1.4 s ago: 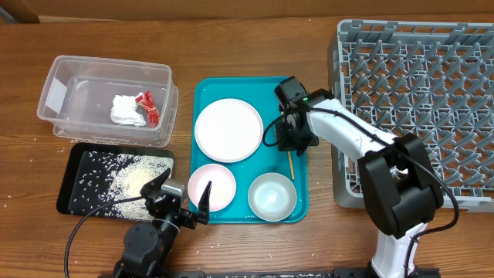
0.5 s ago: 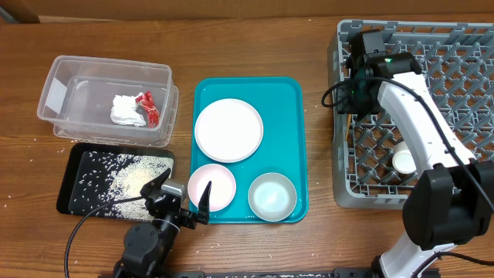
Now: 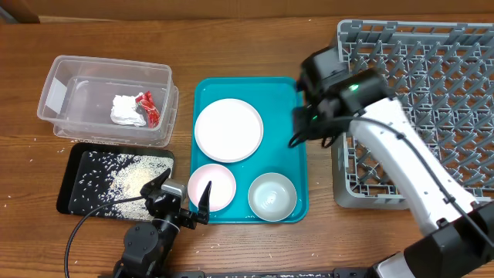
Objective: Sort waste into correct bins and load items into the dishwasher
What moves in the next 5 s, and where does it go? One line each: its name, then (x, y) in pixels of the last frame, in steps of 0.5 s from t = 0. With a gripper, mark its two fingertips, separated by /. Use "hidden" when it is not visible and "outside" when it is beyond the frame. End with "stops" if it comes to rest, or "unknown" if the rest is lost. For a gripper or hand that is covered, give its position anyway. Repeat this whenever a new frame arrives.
grey bowl: (272, 196) (272, 194) (272, 192) (294, 150) (331, 83) (358, 94) (386, 104) (400, 108) (401, 105) (396, 104) (395, 103)
robot's right gripper: (295, 134)/(312, 131) (285, 191)/(298, 187) (290, 187)/(299, 185) (299, 182)/(299, 182) (371, 94)/(372, 94) (404, 94)/(404, 94) (408, 104)/(408, 104) (412, 117)/(412, 117) (416, 113)/(416, 113) (410, 108)/(410, 108) (409, 114)/(409, 114)

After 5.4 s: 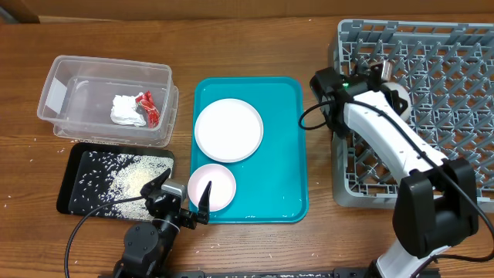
grey bowl: (394, 102) (386, 105) (378, 108) (370, 114) (362, 125) stops
pink bowl: (211, 187) (211, 187) (211, 187) (211, 187) (211, 187) (211, 187) (212, 187) (240, 171) (281, 142) (350, 82) (402, 41)
robot's right gripper: (407, 106)/(407, 106) (408, 104)/(408, 104) (398, 110)/(403, 109) (359, 131)/(374, 125) (313, 130)/(332, 127) (241, 170)/(257, 170) (233, 191)/(243, 191) (244, 194)/(244, 194) (310, 126)/(310, 126) (388, 55)/(388, 55) (408, 52)/(408, 52)

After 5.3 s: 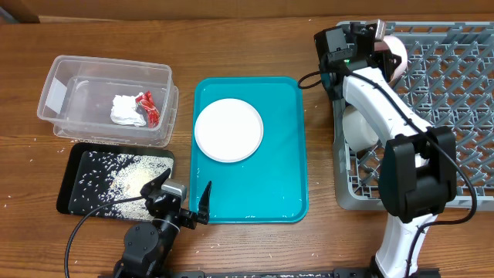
grey bowl: (360, 127) (363, 134) (366, 138) stops
pink bowl: (391, 58) (365, 68) (358, 92) (354, 93) (354, 93) (354, 93) hidden (354, 93) (354, 93) hidden hidden
white plate: (228, 130) (228, 130) (228, 130) (228, 130) (227, 137) (256, 115) (351, 56) (421, 46) (411, 66) (397, 82) (381, 97)
robot's right gripper: (400, 63)/(400, 63) (366, 72)/(373, 70) (352, 91)/(365, 87) (277, 104)/(300, 99) (252, 145)/(268, 147) (273, 145)/(273, 145) (412, 62)/(412, 62) (450, 76)/(450, 76) (436, 88)/(436, 88) (405, 89)/(409, 89) (364, 93)/(382, 90)

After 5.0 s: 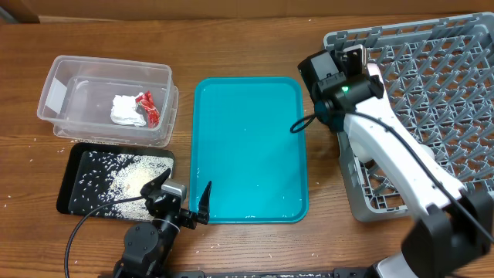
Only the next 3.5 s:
robot's right gripper: (364, 93)/(382, 90) (307, 101)/(355, 101) (303, 121)/(350, 114) (373, 128)/(427, 120) (353, 162)/(395, 156) (343, 161)/(381, 154) stops

